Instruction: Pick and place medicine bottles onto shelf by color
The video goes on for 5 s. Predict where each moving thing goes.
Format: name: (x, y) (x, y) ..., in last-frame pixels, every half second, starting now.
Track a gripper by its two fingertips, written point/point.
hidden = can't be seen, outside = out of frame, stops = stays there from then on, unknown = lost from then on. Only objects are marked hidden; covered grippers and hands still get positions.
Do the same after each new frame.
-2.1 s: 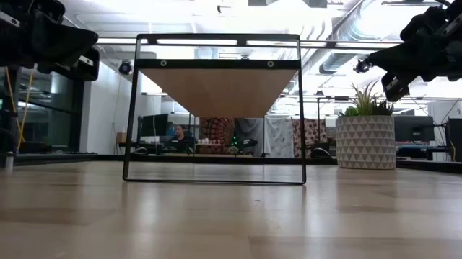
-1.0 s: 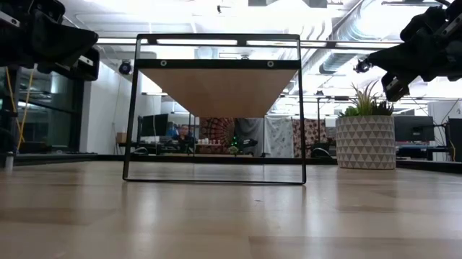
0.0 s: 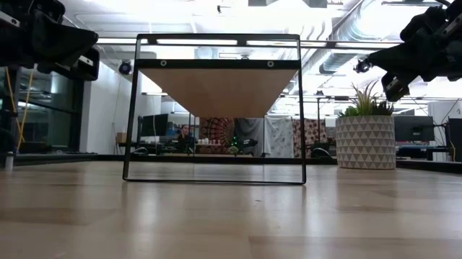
robot's left gripper: (99, 23)/(98, 22) (99, 23)/(98, 22) (99, 23)/(98, 22) (99, 23)/(98, 22) (99, 23)/(98, 22) (107, 29)/(107, 29) (115, 11)/(115, 11) outside outside outside outside

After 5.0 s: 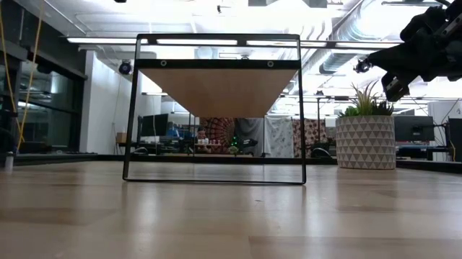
medicine bottle with magenta label: hidden hidden hidden hidden hidden hidden hidden hidden hidden (7, 25) (109, 12)

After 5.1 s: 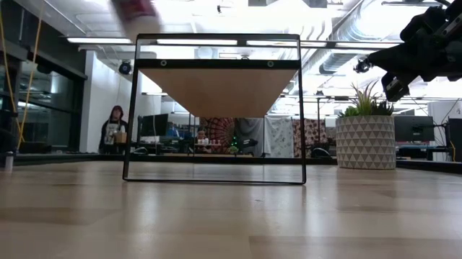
medicine bottle with magenta label: (134, 9) (207, 43) (200, 70) (200, 70) (201, 70) (201, 72) (202, 73) hidden hidden hidden hidden
robot's left gripper: outside (200, 41)/(212, 28) (193, 66)/(207, 59) (192, 68)/(207, 59) (193, 67)/(209, 58) (199, 66)/(214, 57) (194, 67)/(209, 60) (193, 71)/(207, 64) (192, 75)/(207, 68) (191, 76)/(209, 69) (199, 75)/(218, 65)

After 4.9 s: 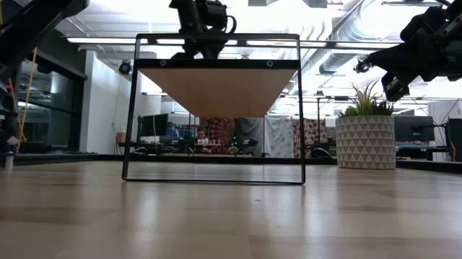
robot's left gripper: (196, 75)/(214, 67) (199, 73)/(218, 63) (192, 34)/(210, 18) outside outside outside outside outside outside outside outside
robot's right gripper: (369, 60)/(369, 60) (369, 60)/(369, 60) (369, 60)/(369, 60) (369, 60)/(369, 60) (369, 60)/(369, 60) (369, 46)/(369, 46) (364, 18)/(364, 18) outside outside outside outside

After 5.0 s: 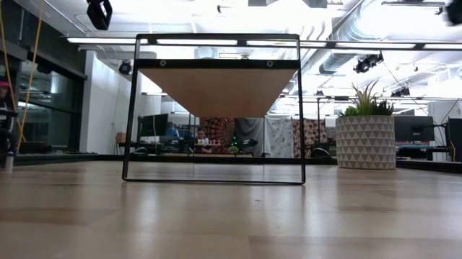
white medicine bottle: hidden hidden hidden hidden hidden hidden (279, 2) (263, 56) hidden hidden hidden
robot's right gripper: outside outside outside outside outside outside outside (259, 48)/(269, 56) (257, 66)/(268, 73) (252, 65)/(263, 72) (250, 63)/(263, 73)

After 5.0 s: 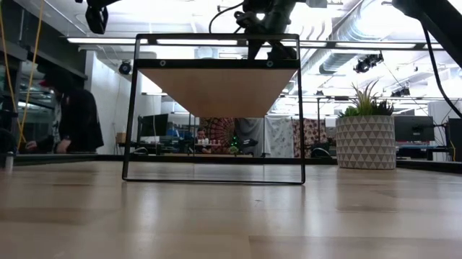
robot's right gripper: (250, 63)/(263, 73) (248, 62)/(259, 70) (280, 44)/(286, 50) (294, 55)/(300, 66) (267, 81)/(267, 81) (258, 84)/(258, 84) (254, 77)/(254, 77) (249, 83)/(249, 83) (292, 62)/(292, 62) (313, 8)/(313, 8) (313, 8)/(313, 8)

